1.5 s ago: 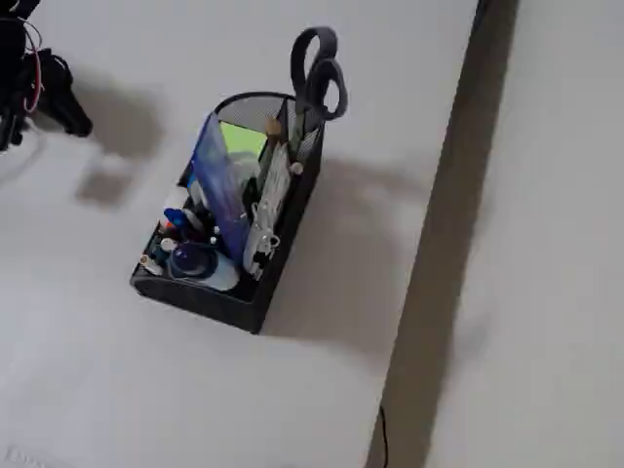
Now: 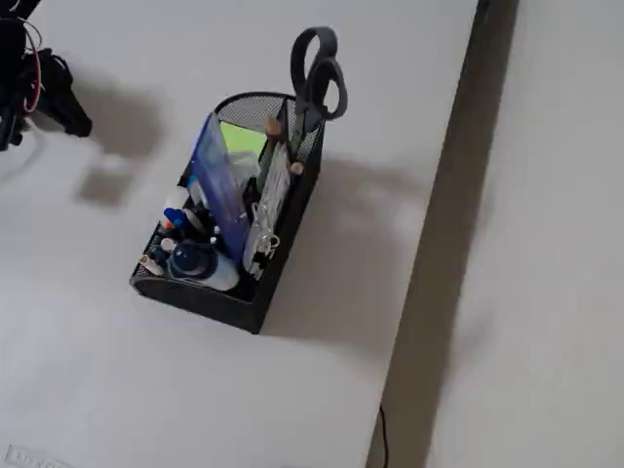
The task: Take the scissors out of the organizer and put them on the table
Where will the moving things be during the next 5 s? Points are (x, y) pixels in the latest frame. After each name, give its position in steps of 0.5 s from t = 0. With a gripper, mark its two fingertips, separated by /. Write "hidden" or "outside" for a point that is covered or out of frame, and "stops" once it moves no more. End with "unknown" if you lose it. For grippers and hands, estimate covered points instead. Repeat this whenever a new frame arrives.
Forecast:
black robot gripper: (83, 136)/(90, 129) (83, 136)/(90, 129) (83, 136)/(90, 129) (83, 136)/(90, 129) (83, 136)/(90, 129) (83, 136)/(90, 129) (83, 136)/(90, 129) (83, 136)/(90, 129) (96, 127)/(103, 119) (147, 110)/(159, 92) (250, 82)/(275, 44)

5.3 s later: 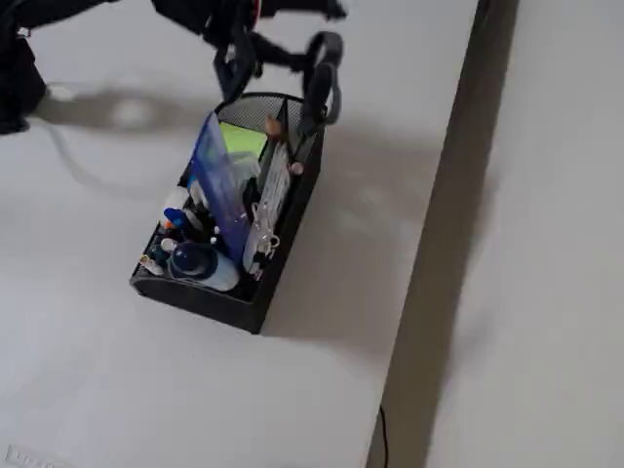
gray-handled scissors: (316, 96) (319, 99) (318, 105) (301, 121) (285, 137) (285, 140) (286, 140) (287, 140) (279, 121) (270, 97) (226, 65)
black robot gripper: (312, 65)/(345, 15) (326, 59)/(352, 6) (334, 58)/(355, 5) (321, 82)/(348, 31) (309, 106)/(341, 57) (271, 107)/(306, 67) (262, 124)/(295, 87) (274, 152)/(300, 114) (271, 139)/(291, 110) (264, 116)/(277, 99) (214, 77)/(223, 69)

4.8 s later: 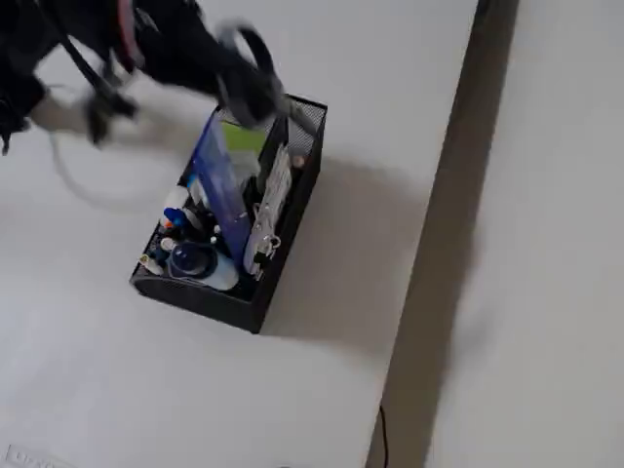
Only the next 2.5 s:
gray-handled scissors: (264, 83) (168, 37) (99, 13) (84, 30) (115, 89) (146, 147)
black robot gripper: (260, 102)/(269, 92) (145, 38)/(155, 34) (65, 0)/(75, 0) (46, 13)/(56, 12) (53, 80)/(66, 74) (60, 147)/(76, 135)

